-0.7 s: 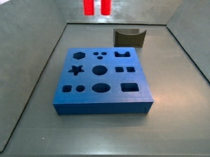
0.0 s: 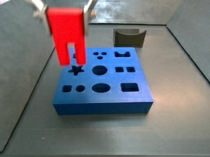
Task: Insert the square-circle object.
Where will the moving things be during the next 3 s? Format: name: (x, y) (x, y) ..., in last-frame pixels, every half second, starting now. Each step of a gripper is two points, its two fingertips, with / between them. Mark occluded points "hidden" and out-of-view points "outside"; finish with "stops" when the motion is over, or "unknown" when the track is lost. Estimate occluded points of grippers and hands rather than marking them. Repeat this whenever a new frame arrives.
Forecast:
red square-circle peg: (68, 35) (69, 50) (70, 66) (70, 79) (68, 81) (68, 83) (70, 89)
robot gripper: (50, 34)/(87, 34) (52, 50)/(86, 50) (55, 66)/(86, 66) (56, 78)/(85, 80) (55, 80)/(82, 82) (55, 82)/(82, 83) (57, 89)/(83, 88)

